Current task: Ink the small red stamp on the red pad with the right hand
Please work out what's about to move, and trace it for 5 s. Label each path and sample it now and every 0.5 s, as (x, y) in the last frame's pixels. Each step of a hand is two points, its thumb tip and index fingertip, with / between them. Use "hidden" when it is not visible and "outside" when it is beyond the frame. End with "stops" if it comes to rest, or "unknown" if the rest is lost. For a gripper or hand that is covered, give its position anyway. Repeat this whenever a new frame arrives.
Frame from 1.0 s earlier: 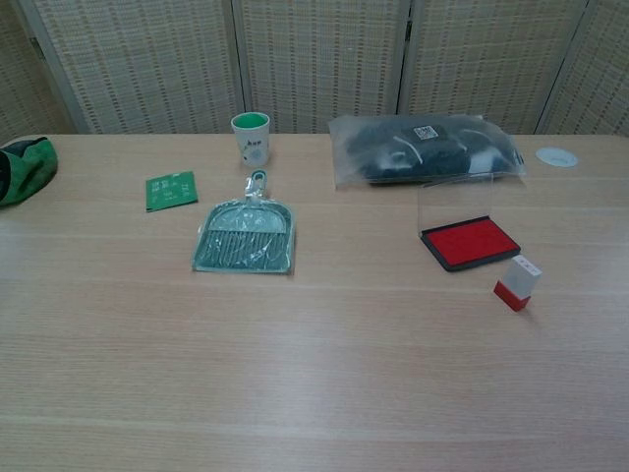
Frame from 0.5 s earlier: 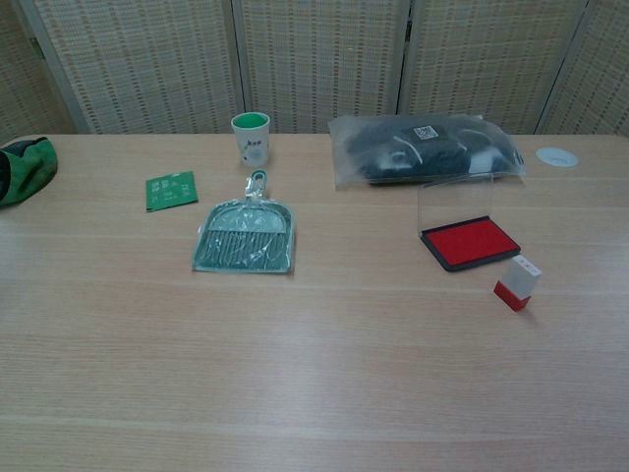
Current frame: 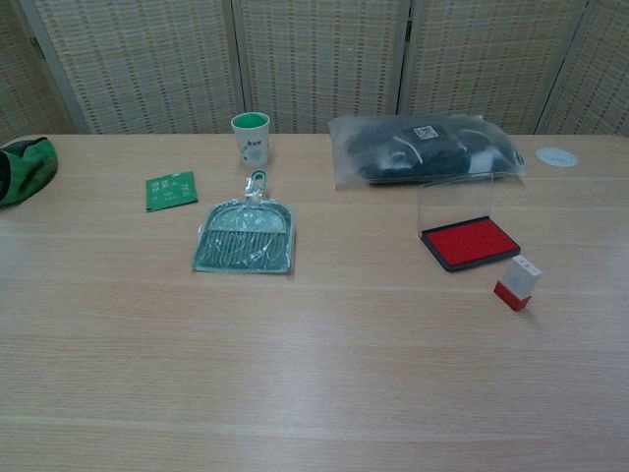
small red and white stamp: (518, 283) (518, 283) (518, 283) (518, 283) (518, 283) (511, 270) (517, 214) (493, 221) (471, 220) (475, 227) (472, 220)
right robot hand: outside (613, 262)/(543, 196) (577, 283)/(519, 233) (554, 287)/(505, 247) (540, 290)/(504, 261) (527, 274)/(507, 253) (533, 219)/(515, 197) (505, 222)/(493, 203) (481, 220)/(471, 202) (483, 227)/(471, 209) (479, 224)/(467, 205)

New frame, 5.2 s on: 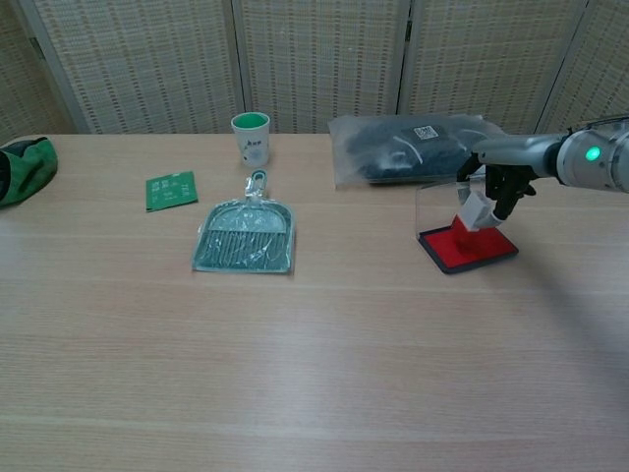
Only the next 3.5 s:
small red and white stamp: (471, 217) (493, 225) (486, 268) (485, 283) stops
right robot hand: (478, 223)/(465, 204) (501, 235)/(484, 213) (495, 276)/(475, 253) (496, 290)/(472, 267) (501, 293)/(473, 271) (512, 295)/(463, 256) (546, 276)/(466, 201) (582, 244)/(496, 155)

